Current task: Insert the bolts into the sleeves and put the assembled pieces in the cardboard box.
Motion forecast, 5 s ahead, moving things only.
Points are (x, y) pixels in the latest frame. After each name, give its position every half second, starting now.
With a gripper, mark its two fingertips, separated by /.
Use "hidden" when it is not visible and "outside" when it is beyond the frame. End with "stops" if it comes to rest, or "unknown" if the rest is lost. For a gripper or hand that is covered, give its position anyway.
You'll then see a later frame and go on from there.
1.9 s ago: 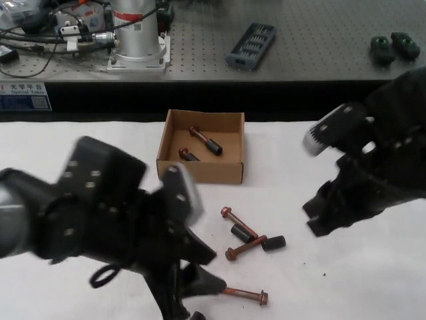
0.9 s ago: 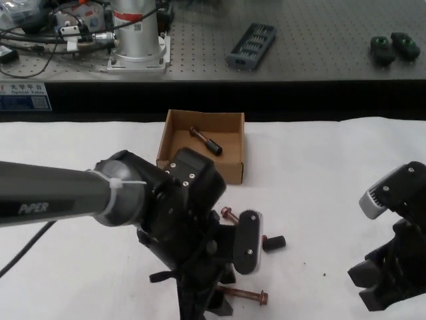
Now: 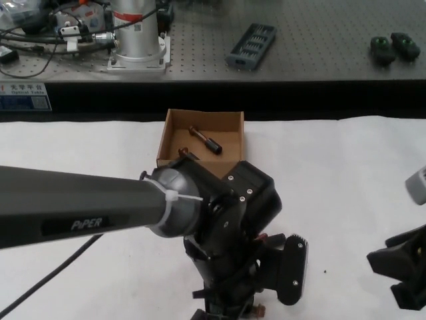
copper-colored bolt: (240, 311) (233, 272) (219, 189) (143, 104) (66, 113) (31, 113) (21, 121) (0, 127) hidden hidden hidden
black sleeve: (197, 318) (198, 313) (198, 313) (198, 313) (198, 313) (198, 313) (198, 313) (178, 306) (180, 308) (181, 310) (207, 257)
robot's left gripper: (248, 307)/(245, 319) (240, 282)/(242, 289) (235, 198)/(240, 201) (152, 91)/(159, 92) (67, 110)/(75, 108) (27, 110)/(36, 109) (13, 114)/(22, 113) outside outside outside (31, 145)/(39, 144)
robot's right gripper: (380, 258)/(395, 247) (392, 267)/(404, 260) (355, 281)/(367, 280) (264, 251)/(278, 252) (190, 273)/(214, 285) (182, 313)/outside (174, 308)/outside (168, 302)/(182, 312) (169, 305)/(182, 316) (178, 310)/(185, 314) (229, 287)/(236, 285)

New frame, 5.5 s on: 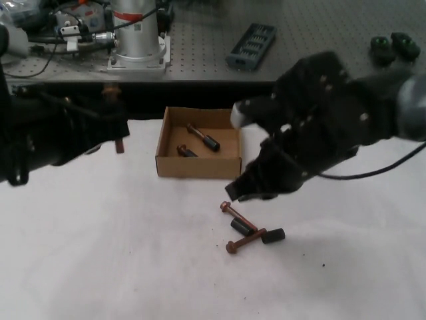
copper-colored bolt: (115, 118) (143, 105) (197, 133) (232, 153) (229, 140) (223, 140) (216, 143) (208, 145) (204, 147) (202, 150) (204, 155)
black sleeve: (236, 190) (247, 171) (252, 193) (252, 219) (245, 222) (237, 215) (228, 205) (219, 195) (214, 197) (211, 202) (210, 204)
robot's left gripper: (113, 123)/(119, 123) (142, 93)/(146, 91) (190, 120)/(194, 118) (236, 164)/(240, 164) (231, 138)/(235, 137) (221, 154)/(225, 154) (205, 134)/(209, 134) (208, 134)/(212, 134) (206, 145)/(210, 145) (208, 147)/(211, 147) (210, 151)/(213, 151)
robot's right gripper: (243, 198)/(248, 196) (252, 175)/(257, 171) (248, 185)/(251, 181) (254, 237)/(257, 233) (244, 234)/(247, 230) (235, 228)/(238, 225) (218, 205)/(222, 203) (214, 198)/(218, 195) (210, 208)/(213, 205) (208, 208)/(210, 205) (206, 211)/(208, 208)

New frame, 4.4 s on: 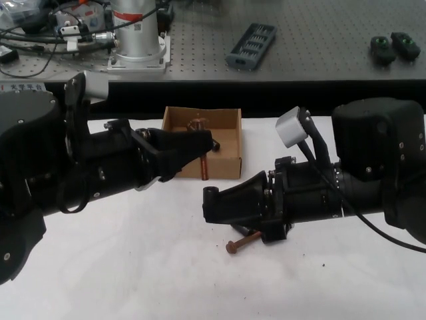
copper-colored bolt: (202, 149) (203, 154) (205, 158) (207, 163) (213, 143) (218, 122) (216, 123) (209, 140) (204, 153) stops
black sleeve: (211, 201) (210, 203) (209, 205) (208, 207) (213, 166) (219, 124) (217, 118) (209, 137) (203, 151) stops
robot's left gripper: (205, 145)/(209, 145) (210, 151)/(213, 151) (209, 153)/(211, 153) (211, 160)/(214, 160) (213, 165)/(215, 166) (205, 155)/(216, 159) (151, 114)/(165, 112) (138, 102)/(151, 100) (121, 95)/(134, 93) (151, 150)/(166, 154) (152, 137)/(166, 142)
robot's right gripper: (209, 209)/(211, 206) (206, 211)/(208, 208) (206, 213)/(207, 209) (205, 214)/(207, 210) (205, 204)/(206, 201) (222, 150)/(224, 148) (210, 94)/(213, 94) (213, 127)/(217, 129) (214, 93)/(223, 107) (253, 127)/(269, 133) (251, 175)/(270, 171)

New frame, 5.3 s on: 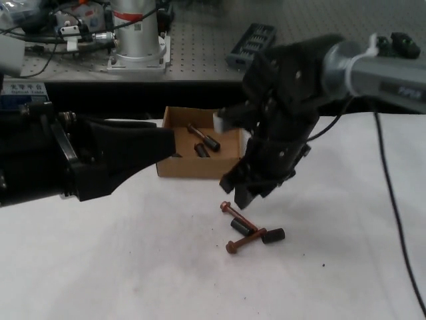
copper-colored bolt: (238, 217) (239, 217) (241, 220) (247, 220) (217, 184) (170, 209) (158, 245) (158, 256) stops
black sleeve: (242, 227) (240, 229) (236, 234) stops
robot's left gripper: (153, 137)/(165, 142) (144, 125)/(157, 130) (143, 124)/(156, 129) (144, 124)/(156, 128) (144, 124)/(156, 128) (72, 58)/(88, 60) (58, 33)/(74, 32) (54, 76)/(74, 73) (127, 154)/(146, 152) (134, 207)/(152, 207) (155, 247)/(174, 248)
robot's right gripper: (241, 202)/(258, 194) (236, 213)/(252, 204) (234, 220)/(244, 214) (244, 221)/(248, 220) (214, 172)/(218, 172) (161, 203)/(165, 203) (151, 235)/(155, 235) (202, 207)/(226, 210) (314, 92)/(337, 96) (322, 155)/(338, 161) (323, 195)/(336, 199)

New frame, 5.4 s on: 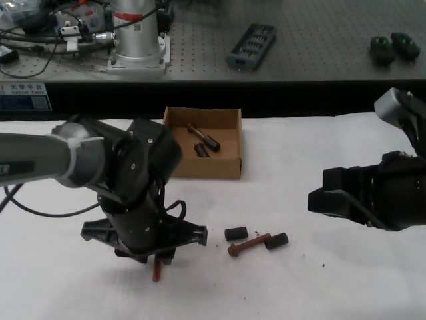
copper-colored bolt: (158, 257) (164, 236) (171, 215) (177, 193) hidden hidden (41, 0) (68, 5) (180, 17) (206, 72) (208, 129)
black sleeve: (276, 241) (276, 241) (276, 241) (276, 241) (276, 241) (276, 241) (277, 243) (305, 213) (313, 210) (293, 208) (270, 207)
robot's left gripper: (151, 259)/(170, 260) (165, 250)/(177, 249) (161, 260)/(167, 260) (176, 188)/(182, 187) (146, 44)/(154, 42) outside outside outside (185, 13)/(192, 12) (219, 70)/(224, 69) (203, 117)/(208, 116)
robot's right gripper: (315, 198)/(327, 203) (340, 186)/(351, 190) (341, 185)/(353, 189) (326, 234)/(338, 240) (286, 236)/(301, 255) (270, 234)/(281, 252) (274, 242)/(280, 252) (301, 235)/(308, 237) (317, 203)/(324, 202) (292, 204)/(297, 203) (261, 214)/(264, 212)

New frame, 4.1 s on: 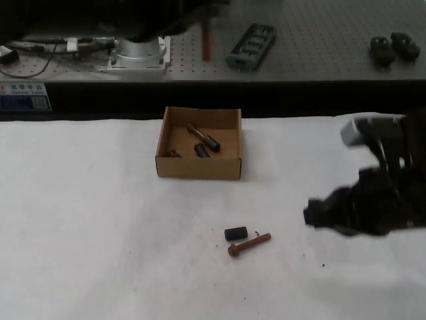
copper-colored bolt: (206, 20) (206, 85) (210, 133) (220, 156) (239, 174) (240, 167) (234, 165) (237, 172) (234, 177) (232, 172) (232, 179)
black sleeve: (313, 211) (288, 208) (267, 210) (254, 220) (250, 226) (238, 212) (234, 213) (224, 222) (224, 222) (231, 228) (231, 228)
robot's left gripper: (200, 12)/(207, 10) (216, 101)/(222, 101) (193, 115)/(197, 114) (211, 148)/(214, 147) (241, 166)/(243, 165) (242, 160)/(244, 159) (232, 159)/(236, 158) (237, 165)/(240, 164) (235, 170)/(238, 169) stops
robot's right gripper: (311, 219)/(317, 218) (286, 202)/(290, 201) (257, 217)/(260, 215) (249, 226)/(250, 224) (248, 230)/(249, 228) (238, 220)/(239, 219) (234, 216)/(235, 215) (222, 226)/(223, 225) (222, 226)/(223, 225) (229, 233)/(230, 232) (229, 233)/(230, 232)

